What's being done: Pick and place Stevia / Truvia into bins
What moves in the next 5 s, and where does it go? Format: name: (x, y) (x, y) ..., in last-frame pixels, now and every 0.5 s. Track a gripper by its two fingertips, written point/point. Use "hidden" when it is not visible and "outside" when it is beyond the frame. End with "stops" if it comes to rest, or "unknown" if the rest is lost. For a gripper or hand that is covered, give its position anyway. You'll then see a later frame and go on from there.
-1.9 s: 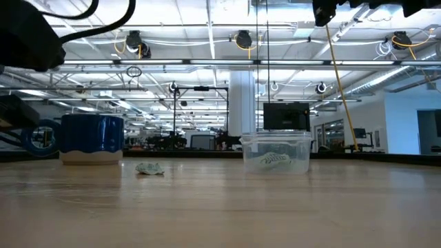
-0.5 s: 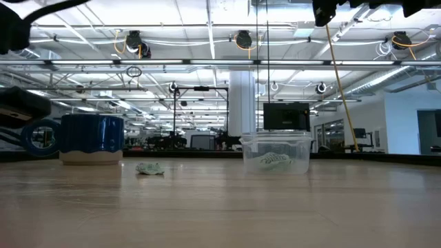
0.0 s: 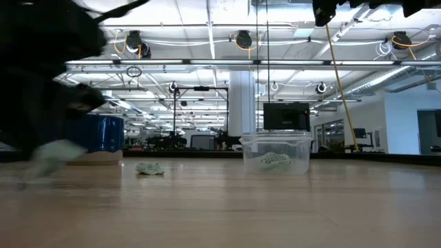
pale green sweetener packet: (51, 159) (223, 94) (260, 118) (269, 143) (275, 158) stops
robot's left gripper: (50, 167)/(49, 167) (221, 98)/(221, 98) (256, 117)/(257, 117) (267, 110)/(269, 110) (221, 56)/(220, 57) (211, 58)/(211, 59) stops
robot's right gripper: outside outside outside/(297, 8) (289, 16)/(281, 35) (370, 32)/(353, 55) outside/(429, 115) outside outside outside outside outside

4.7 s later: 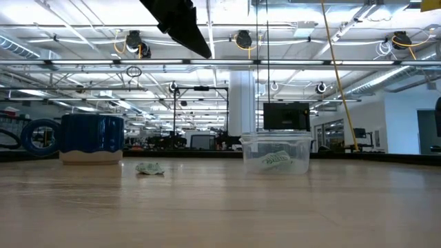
robot's left gripper: (211, 57)/(211, 56) (211, 57)/(211, 57) (211, 57)/(211, 57) (207, 61)/(206, 61) (199, 73)/(198, 73) (197, 76)/(196, 76) (198, 76)/(197, 76) (200, 74)/(201, 73) stops
robot's right gripper: outside outside outside (385, 104)/(377, 108) outside outside/(440, 193) outside outside outside/(427, 219) outside/(424, 220) outside/(428, 206)

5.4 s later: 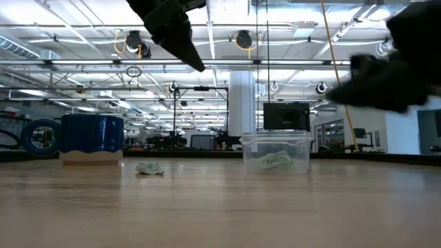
crumpled green sweetener packet: (150, 169) (150, 169) (150, 169) (150, 169) (150, 169) (150, 169) (151, 168) (156, 163) (204, 111) (251, 99) (279, 125)
robot's left gripper: (204, 71)/(204, 71) (210, 65)/(210, 65) (200, 74)/(199, 74) (175, 88)/(172, 86) (157, 127)/(152, 127) (146, 153)/(146, 151) (152, 166)/(153, 165) (156, 169)/(156, 169) (201, 121)/(201, 121) (249, 83)/(249, 82) (280, 122)/(283, 121)
robot's right gripper: (332, 113)/(328, 111) (257, 133)/(255, 131) (251, 133)/(247, 128) (248, 117)/(242, 113) (241, 99)/(237, 98) (239, 92)/(234, 90) (238, 91)/(234, 90) (238, 89)/(234, 88) (241, 81)/(236, 80) (414, 98)/(370, 120) outside

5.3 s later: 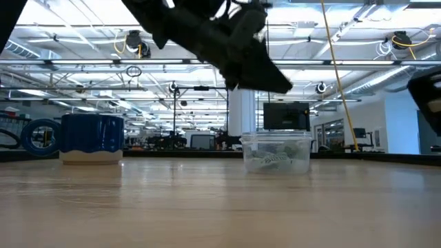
green sweetener packet: hidden hidden hidden hidden (323, 103) (271, 134) (266, 149) stops
robot's left gripper: (287, 92)/(291, 89) (288, 76)/(292, 71) (284, 81)/(288, 78) (278, 89)/(281, 87) (261, 74)/(266, 74) (239, 63)/(243, 62) (198, 60)/(199, 61) (122, 45)/(122, 42) (108, 48)/(107, 41) (110, 58)/(106, 51) (111, 68)/(107, 62)
robot's right gripper: outside outside outside outside (288, 86)/(287, 85) (269, 127)/(266, 125) (283, 53)/(279, 51) (334, 21)/(330, 27) (345, 58)/(339, 64) (353, 71)/(346, 76) (354, 72)/(346, 77)

